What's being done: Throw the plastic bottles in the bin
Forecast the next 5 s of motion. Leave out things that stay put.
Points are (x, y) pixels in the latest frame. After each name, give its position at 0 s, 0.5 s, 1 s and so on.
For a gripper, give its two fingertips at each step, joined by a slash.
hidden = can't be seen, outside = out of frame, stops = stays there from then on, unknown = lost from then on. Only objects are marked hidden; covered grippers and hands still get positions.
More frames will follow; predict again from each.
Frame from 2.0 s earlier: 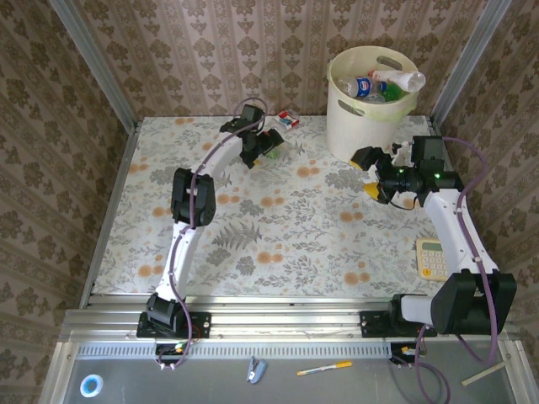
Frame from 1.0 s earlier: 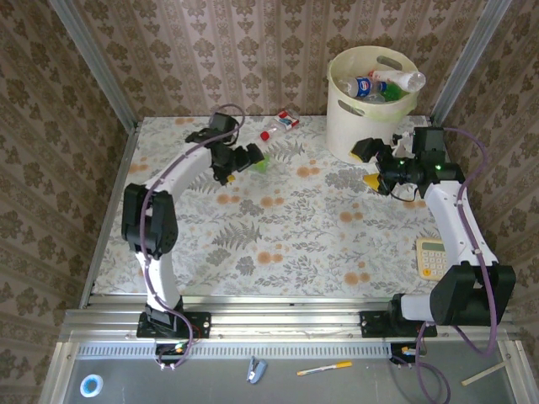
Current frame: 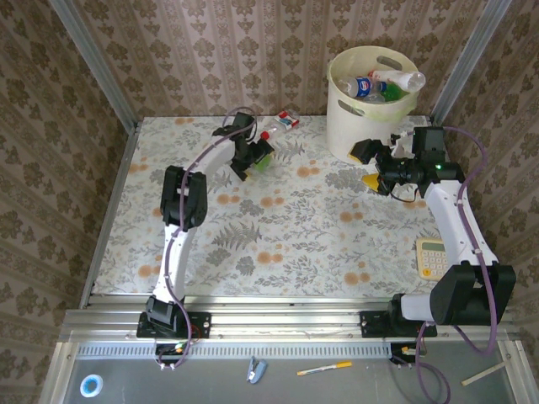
clear bottle with green label: (262, 165) (264, 166) (266, 168) (279, 172) (295, 177) (305, 179) (307, 179) (309, 180) (311, 181) stops
robot's left gripper: (251, 174)/(269, 155) (250, 173)/(264, 164) (253, 173)/(265, 170) (293, 174)/(302, 179) (306, 183)/(313, 190) (304, 182)/(311, 188) (309, 180)/(315, 186) (311, 183)/(317, 188) (312, 184)/(318, 188) (316, 185)/(322, 188) (317, 184)/(326, 189)
robot's right gripper: (349, 155)/(362, 177) (348, 154)/(361, 176) (344, 154)/(357, 177) (326, 158)/(341, 177) (317, 161)/(332, 177) (314, 160)/(329, 176) (312, 159)/(326, 174) (312, 160)/(323, 173) stops

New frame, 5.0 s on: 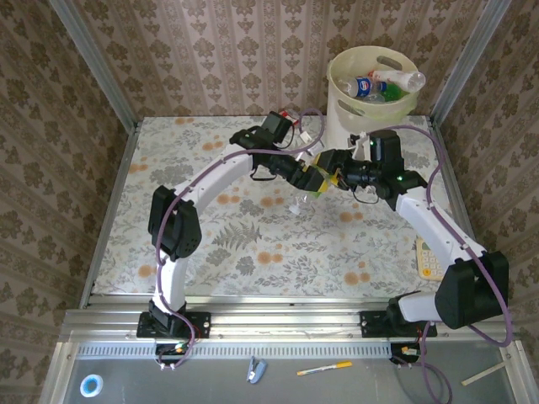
clear bottle with green label: (314, 183) (336, 208) (365, 174) (366, 128) (367, 82) (367, 63) stops
robot's left gripper: (317, 184)/(326, 189) (291, 146)/(305, 152) (253, 132)/(273, 134) (246, 156)/(266, 155) (241, 157)/(263, 155) (241, 147)/(263, 147) (243, 141)/(262, 140) (250, 139)/(267, 136) (255, 137)/(269, 131) (263, 137)/(273, 132) (266, 140)/(271, 138)
robot's right gripper: (314, 163)/(322, 172) (341, 188)/(349, 200) (386, 158)/(386, 174) (411, 71)/(408, 103) (403, 111)/(406, 141) (383, 141)/(390, 167) (367, 150)/(377, 176) (359, 150)/(370, 176) stops

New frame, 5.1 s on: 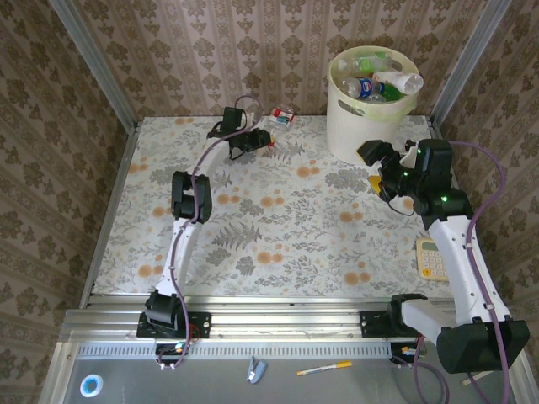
clear bottle with red cap and label: (279, 124) (275, 145) (316, 190) (337, 204) (339, 205) (339, 203) (338, 202) (345, 203) (365, 207) (371, 139) (377, 72)
robot's left gripper: (266, 142)/(270, 141) (262, 162)/(266, 161) (279, 196)/(281, 196) (293, 180)/(297, 179) (320, 186)/(323, 186) (326, 205)/(329, 205) (324, 203)/(327, 203) (303, 188)/(315, 187) (260, 116)/(280, 123) (244, 126)/(266, 131) (240, 144)/(262, 148)
robot's right gripper: (358, 152)/(369, 177) (351, 160)/(363, 184) (314, 188)/(332, 208) (334, 192)/(357, 211) (344, 190)/(365, 201) (341, 200)/(354, 208) (339, 197)/(343, 200) (341, 204)/(344, 206) (367, 208)/(369, 212) (374, 181)/(375, 185) (393, 44)/(402, 76)

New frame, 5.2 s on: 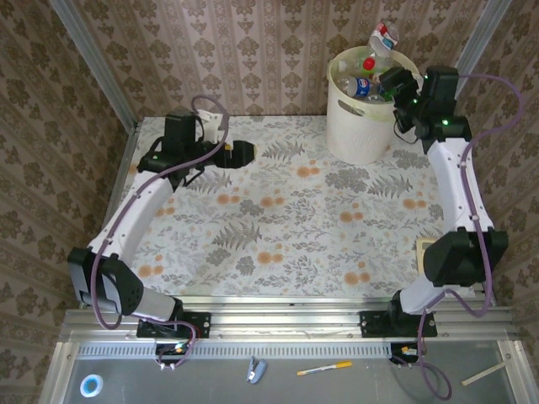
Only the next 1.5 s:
clear bottle with red cap and label: (380, 45) (374, 65) (370, 77) (370, 77)
robot's left gripper: (230, 147)/(254, 150) (211, 158)/(236, 158) (140, 194)/(170, 185) (154, 199)/(184, 195)
robot's right gripper: (385, 78)/(396, 108) (391, 107)/(406, 133) (382, 189)/(409, 201) (379, 205)/(409, 210)

